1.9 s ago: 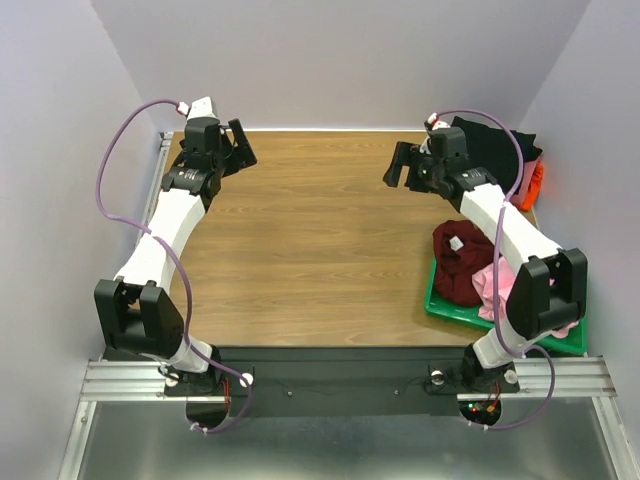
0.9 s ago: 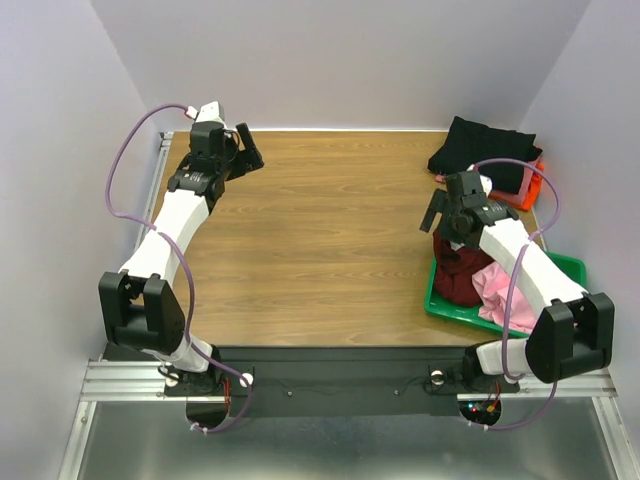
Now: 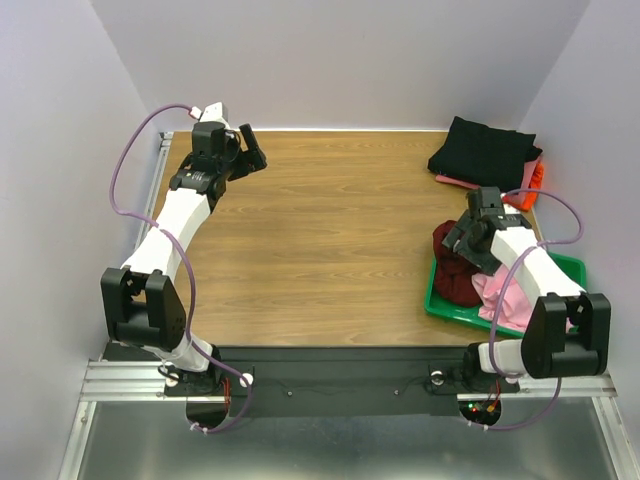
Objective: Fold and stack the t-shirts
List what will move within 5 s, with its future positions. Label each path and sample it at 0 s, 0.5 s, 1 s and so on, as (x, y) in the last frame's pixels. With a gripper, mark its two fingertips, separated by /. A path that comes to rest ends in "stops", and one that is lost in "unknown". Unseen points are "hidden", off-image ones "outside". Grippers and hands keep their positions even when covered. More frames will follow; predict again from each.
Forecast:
maroon t-shirt: (461, 262) (461, 261) (480, 216) (463, 171) (359, 184) (309, 207) (309, 213) stops
robot's left gripper: (234, 166)/(265, 157) (233, 172)/(264, 163) (233, 172)/(264, 164) (232, 171)/(263, 163) (227, 166)/(259, 157) (219, 172)/(252, 163) (223, 217)/(252, 207) (227, 242)/(247, 232) (235, 238)/(243, 234) (235, 231)/(238, 229) (233, 229)/(235, 228)
robot's right gripper: (453, 250)/(482, 269) (467, 258)/(468, 258) (511, 184)/(511, 184) (490, 96)/(490, 96) (353, 90)/(353, 90) (359, 162)/(392, 160) (323, 181)/(349, 178) (321, 186)/(346, 183) (323, 191)/(348, 189) (313, 174)/(338, 171) (329, 186)/(336, 185)

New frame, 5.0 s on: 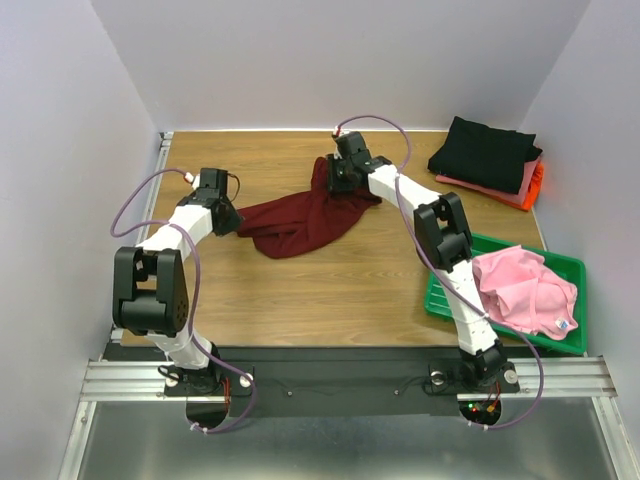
maroon t-shirt: (309, 213) (311, 206) (316, 225) (316, 240) (316, 240) (316, 240) (316, 240) (312, 186) (295, 153) (318, 202) (315, 230)
robot's left gripper: (233, 229)/(235, 228) (210, 188)/(211, 186) (182, 188)/(183, 187) (190, 192)/(191, 191) (194, 200)/(195, 199) (194, 201)/(195, 200) (194, 201)/(195, 200) (178, 151)/(180, 150) (157, 94)/(159, 93) (181, 152)/(183, 152) (184, 168)/(185, 168)
robot's right gripper: (329, 185)/(336, 185) (364, 160)/(364, 160) (395, 229)/(412, 227) (353, 197)/(373, 196) (330, 191)/(347, 188) (329, 195)/(344, 192) (335, 201)/(335, 201) (388, 132)/(388, 132) (429, 77)/(429, 77) (432, 141)/(436, 140) (376, 182)/(401, 179)

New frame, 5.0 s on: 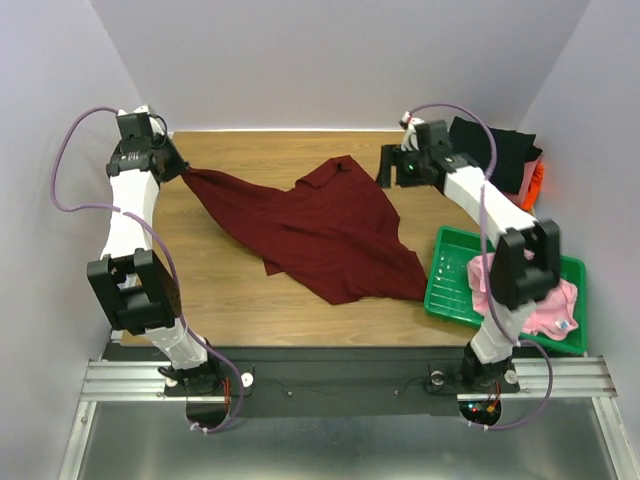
maroon t-shirt: (315, 230) (315, 232) (315, 232) (315, 230) (321, 191) (322, 144) (368, 151) (344, 192) (305, 205) (338, 118) (361, 136)
robot's left gripper: (184, 168)/(185, 168) (191, 189)/(192, 188) (191, 189)/(192, 188) (191, 189)/(192, 189) (180, 139)/(181, 138) (177, 91)/(178, 91) (135, 47)/(137, 48) (154, 52)/(157, 53) (189, 107)/(191, 107) (178, 82)/(179, 82) (134, 39)/(136, 40)
robot's right gripper: (376, 182)/(401, 179) (338, 155)/(357, 153) (323, 165)/(341, 163) (338, 161)/(339, 161) (372, 92)/(372, 92) (434, 44)/(434, 44) (570, 37)/(570, 37) (501, 1)/(501, 1) (394, 72)/(394, 72) (435, 33)/(435, 33) (547, 16)/(547, 16)

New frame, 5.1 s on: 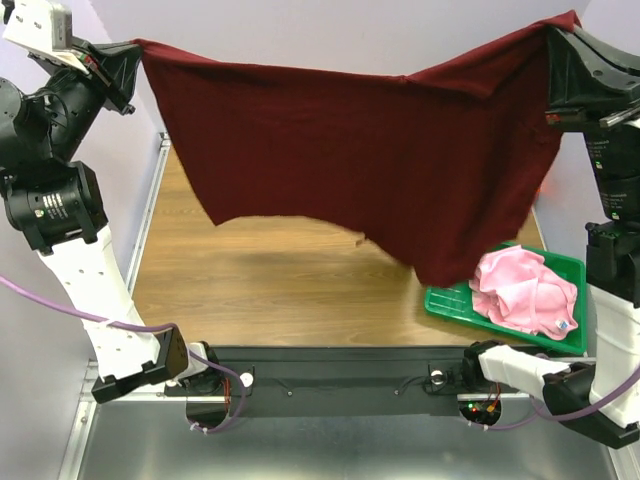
maroon t-shirt: (365, 145) (330, 188) (312, 248) (308, 246) (308, 246) (308, 246) (308, 234) (308, 220) stops
robot's left gripper: (134, 40)/(136, 41) (145, 57)/(147, 57) (178, 167)/(201, 153) (208, 138)/(234, 127) (230, 195)/(254, 181) (236, 209)/(258, 194) (237, 190)/(258, 175) (235, 172)/(257, 160) (187, 179)/(217, 162) (218, 221)/(245, 208) (232, 221)/(258, 210)
robot's right gripper: (557, 12)/(557, 12) outside (358, 111)/(387, 108) (371, 109)/(403, 105) (348, 170)/(374, 166) (345, 186)/(370, 182) (338, 168)/(363, 164) (332, 158)/(357, 155) (342, 136)/(368, 131) (341, 201)/(366, 196) (340, 207)/(365, 204)

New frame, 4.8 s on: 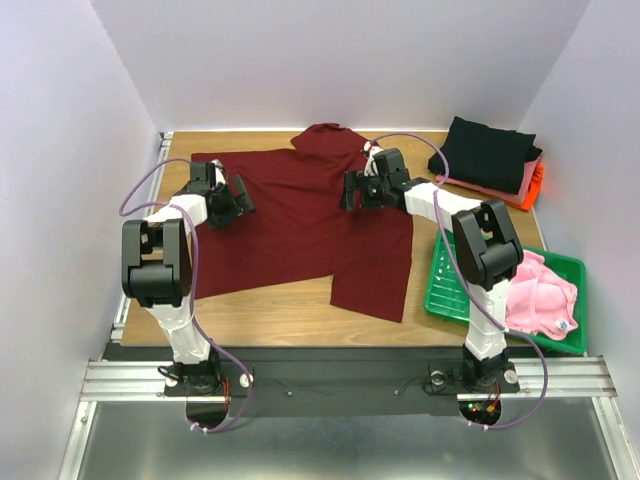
maroon t-shirt: (308, 220) (307, 212) (306, 195) stops
robot's left gripper: (230, 224)/(257, 212) (234, 212)/(259, 200) (235, 188)/(259, 177) (179, 218)/(206, 197) (194, 257)/(216, 238) (194, 270)/(212, 251) (197, 261)/(201, 257) (202, 254)/(203, 253) stops
robot's right gripper: (340, 205)/(365, 202) (336, 194)/(362, 192) (330, 167)/(355, 166) (329, 167)/(355, 164) (336, 162)/(362, 160) (345, 180)/(372, 178) (351, 188)/(379, 187) (368, 232)/(396, 232) (376, 261)/(401, 261) (373, 269)/(394, 270) (382, 269)/(401, 271)

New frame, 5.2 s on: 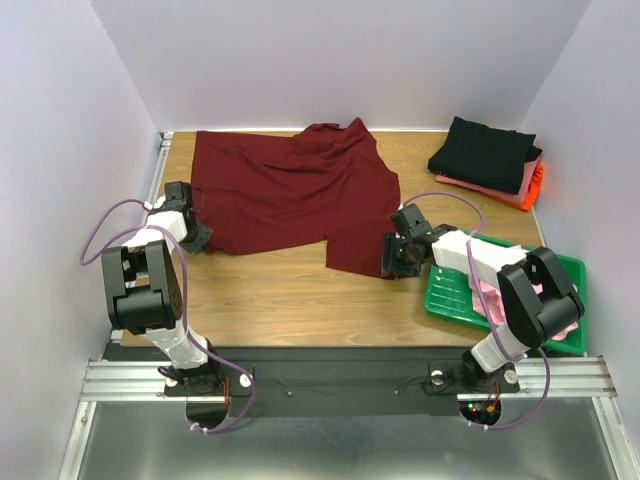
maroon t-shirt: (303, 196) (303, 196) (303, 196) (303, 196) (307, 202) (312, 208) (310, 205) (308, 198) stops
robot's left gripper: (203, 250)/(204, 248) (203, 250)/(204, 248) (202, 250)/(204, 248) (203, 250)/(204, 249) (197, 243)/(198, 242) (196, 259)/(198, 258) (193, 236)/(195, 235) (204, 225)/(205, 224) (203, 220)/(205, 219) (200, 216)/(201, 215) (199, 217)/(201, 216)
robot's right gripper: (383, 273)/(400, 274) (389, 274)/(397, 275) (385, 275)/(393, 275) (384, 272)/(384, 272) (407, 254)/(407, 254) (432, 269)/(432, 269) (413, 227)/(413, 227) (398, 184)/(398, 184) (390, 174)/(390, 174) (390, 164)/(390, 164) (394, 164)/(394, 164)

